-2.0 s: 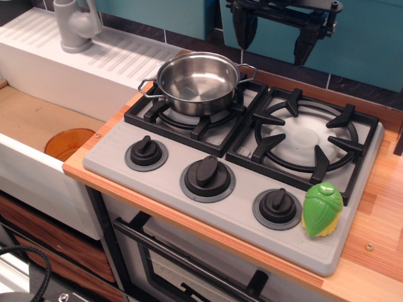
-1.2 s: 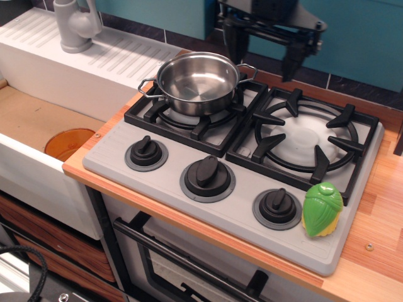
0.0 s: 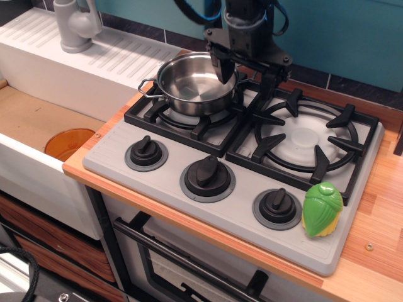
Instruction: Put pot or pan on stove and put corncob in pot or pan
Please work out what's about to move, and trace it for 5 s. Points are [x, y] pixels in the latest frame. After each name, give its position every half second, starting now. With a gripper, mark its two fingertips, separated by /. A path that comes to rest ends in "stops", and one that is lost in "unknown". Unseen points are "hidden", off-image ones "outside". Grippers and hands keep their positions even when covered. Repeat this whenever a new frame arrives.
silver pot: [198, 84] [201, 87] [204, 90] [207, 95] [231, 95] [261, 93] [302, 115] [313, 121] [312, 128] stops
black robot gripper: [224, 83]/[264, 99] [225, 92]/[256, 105] [227, 101]/[248, 111] [232, 107]/[244, 113] [262, 108]/[274, 114] [298, 109]/[312, 115] [338, 134]/[350, 140] [344, 140]/[359, 146] [321, 139]/[362, 156] [311, 128]/[369, 151] [311, 120]/[371, 145]

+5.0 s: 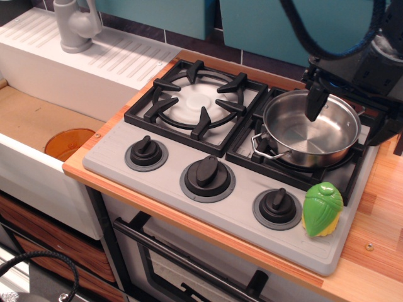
green and yellow toy corncob: [322, 209] [322, 209] [322, 209] [322, 209] [322, 209] [326, 202] [333, 193] [345, 136] [327, 106] [317, 115] [306, 125]
black robot gripper: [311, 120]/[371, 145] [302, 141]/[364, 165] [286, 165]/[348, 188] [289, 184]/[349, 206] [291, 200]/[348, 220] [300, 199]/[345, 216] [302, 191]/[351, 208] [314, 136]/[362, 152] [301, 109]/[346, 123] [298, 115]/[350, 133] [296, 122]/[355, 143]

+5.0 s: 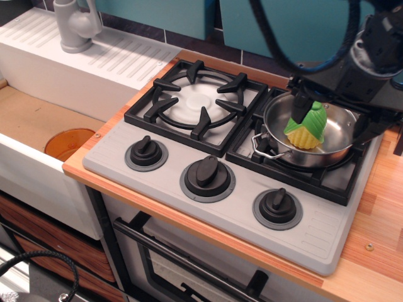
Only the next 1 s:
black robot gripper: [296, 122]/[355, 143] [284, 105]/[344, 125] [253, 86]/[310, 104]

